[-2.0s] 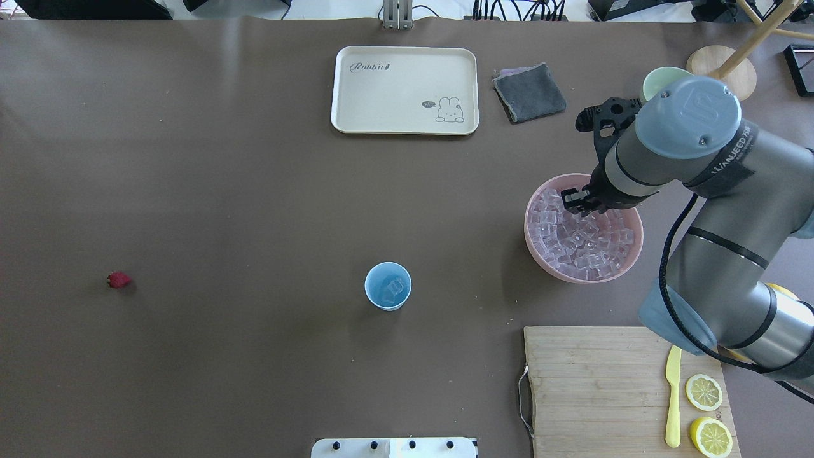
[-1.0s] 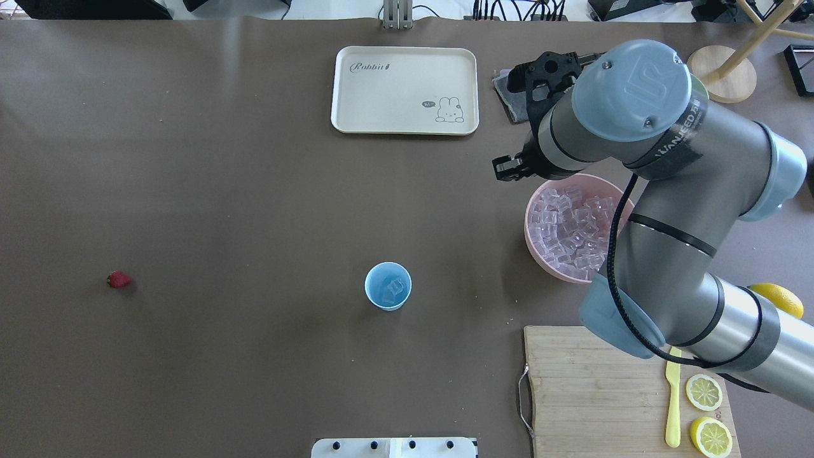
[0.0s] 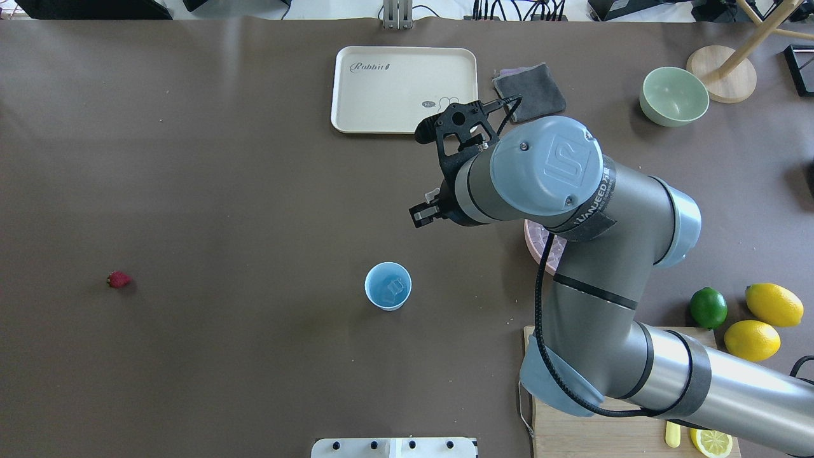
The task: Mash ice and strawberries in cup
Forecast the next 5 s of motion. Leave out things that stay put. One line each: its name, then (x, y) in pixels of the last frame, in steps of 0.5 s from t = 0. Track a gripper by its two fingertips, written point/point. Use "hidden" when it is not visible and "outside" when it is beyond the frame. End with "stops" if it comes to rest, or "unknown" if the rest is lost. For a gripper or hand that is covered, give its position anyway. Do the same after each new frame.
clear ice cube: (432, 196) (406, 215) (390, 231) (385, 250) (384, 267) hidden hidden (383, 294) stops
robot's left gripper: outside outside/(0, 17) outside outside outside outside outside outside/(3, 25) outside/(21, 34) (34, 59)/(69, 70) (80, 98)/(116, 109)
robot's right gripper: (430, 211)/(443, 205) (405, 230)/(418, 224) (390, 245)/(403, 238) (384, 266)/(397, 259) (385, 278)/(398, 271) (385, 282)/(399, 274) (368, 287)/(413, 260) (408, 213)/(456, 191) (506, 111)/(556, 97) (637, 68)/(689, 61) (745, 66)/(801, 57)

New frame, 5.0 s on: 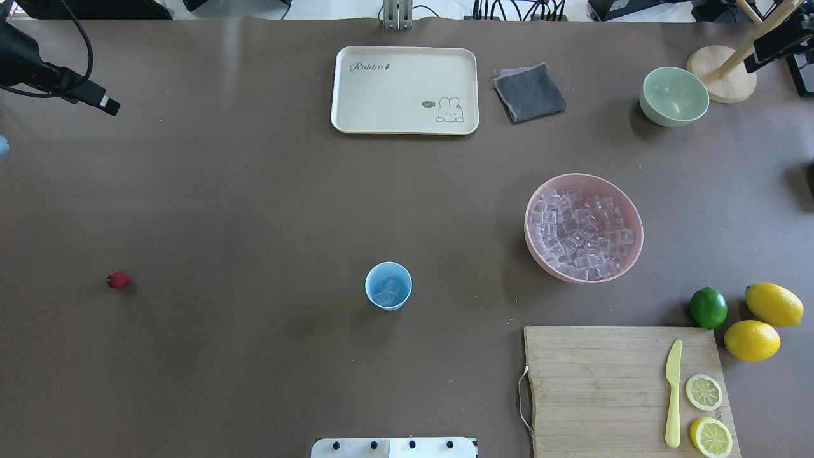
red strawberry: (118, 280) (118, 280) (118, 280) (118, 280) (118, 280) (118, 280) (118, 280) (118, 280) (119, 275) (122, 254) (139, 215)
robot's left gripper: (82, 101)/(117, 112) (128, 160)/(161, 178) (135, 197)/(160, 224) (131, 211)/(146, 247) (101, 229)/(109, 267) (104, 239)/(110, 278) (116, 249)/(120, 288) (117, 261)/(119, 292) (119, 271)/(120, 284) (121, 258)/(122, 272) (136, 209)/(138, 223)
robot's right gripper: (749, 66)/(805, 57) (794, 72)/outside (807, 72)/outside (813, 77)/outside outside (812, 80)/outside (813, 84)/outside outside outside (811, 97)/outside (806, 100)/outside

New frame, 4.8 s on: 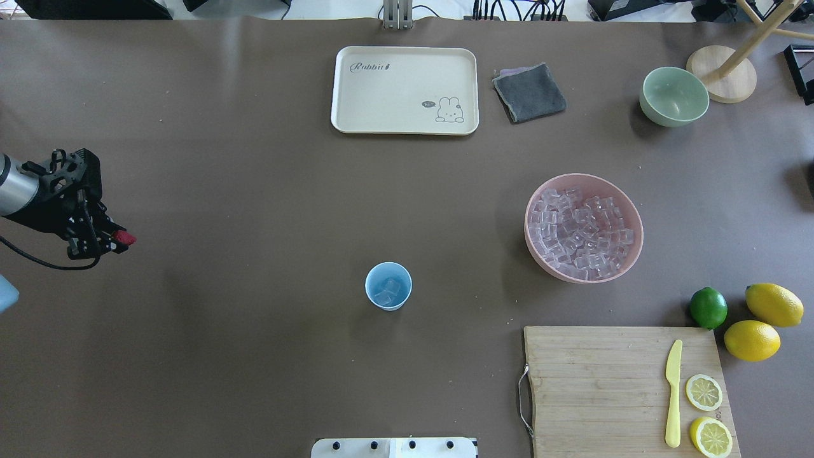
red strawberry: (123, 238) (155, 191) (217, 180) (282, 184) (349, 229) (387, 267) (387, 266) (388, 266) (392, 278) stops
robot's left gripper: (124, 237)/(125, 251) (153, 189)/(155, 202) (208, 166)/(213, 179) (279, 182)/(285, 194) (344, 228)/(352, 241) (379, 265)/(388, 279) (380, 263)/(388, 276) (382, 263)/(390, 276) (382, 260)/(398, 281) (364, 232)/(389, 265) (265, 160)/(290, 188)
robot's right gripper: (809, 98)/outside (801, 102)/outside (797, 101)/outside (792, 101)/outside (791, 100)/outside (796, 100)/outside (796, 99)/outside (792, 99)/outside (791, 101)/outside (789, 101)/outside (778, 98)/outside

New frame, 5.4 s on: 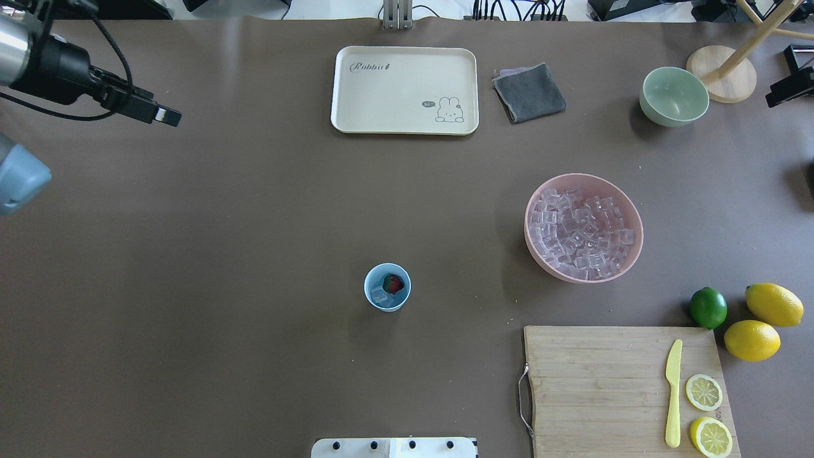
robot's left gripper: (153, 101)/(178, 121) (31, 78)/(57, 94) outside outside outside outside outside outside outside outside outside
robot's right gripper: (772, 101)/outside (772, 102)/outside (768, 101)/outside (759, 98)/outside (753, 96)/(808, 76) (749, 97)/(804, 76) stops

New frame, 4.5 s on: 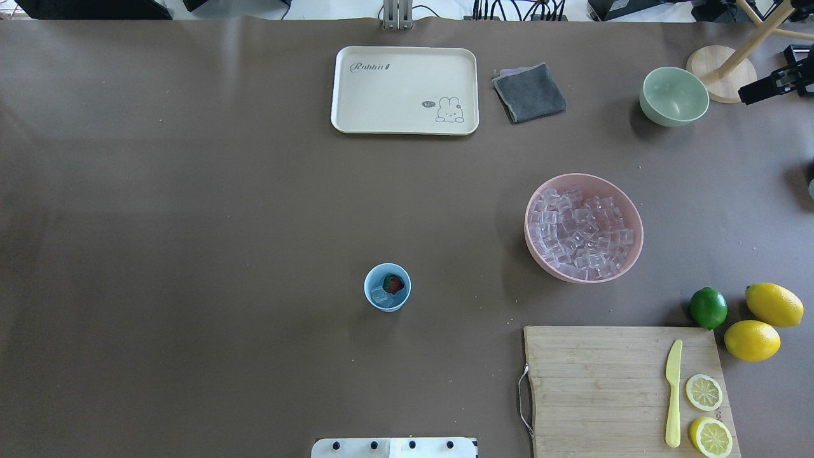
steel muddler with black tip: hidden hidden hidden hidden hidden (0, 76) (13, 66) (58, 64) (144, 90) (239, 125) (277, 126)
robot's left gripper: outside outside outside outside outside outside (23, 33)/(29, 40) (64, 17)/(68, 25) (173, 59)/(174, 68) (265, 88)/(268, 97) (306, 98)/(311, 105)
robot's right gripper: (744, 95)/(801, 72) (745, 94)/(802, 71) (747, 93)/(804, 70) (746, 92)/(804, 68) (744, 88)/(802, 64) (748, 92)/(806, 69) (750, 97)/(808, 76) (763, 104)/outside (789, 106)/outside outside outside

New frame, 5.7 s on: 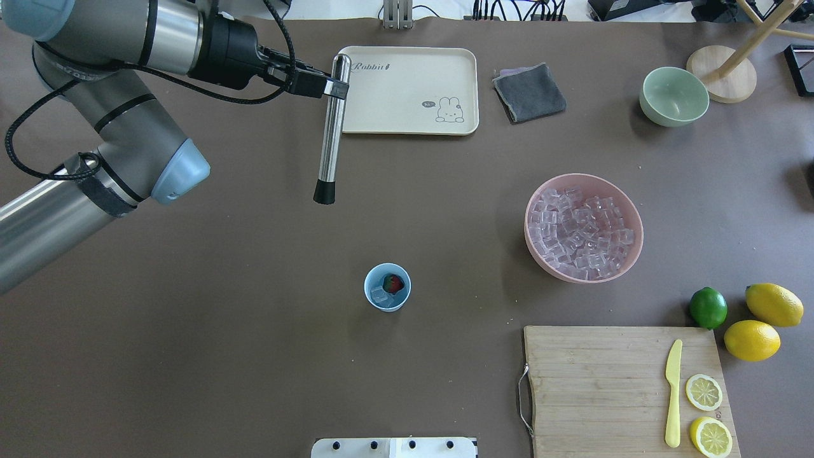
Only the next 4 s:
steel muddler with black tip: (333, 129) (348, 165) (361, 179) (367, 197) (383, 228) (396, 240) (395, 232) (389, 233) (391, 239)
robot's left gripper: (336, 86)/(344, 92) (347, 120)/(353, 124) (363, 136)/(365, 145) (371, 158)/(372, 172) (389, 195)/(389, 211) (401, 206)/(402, 222) (400, 196)/(401, 211) (392, 197)/(394, 212) (396, 205)/(398, 219)

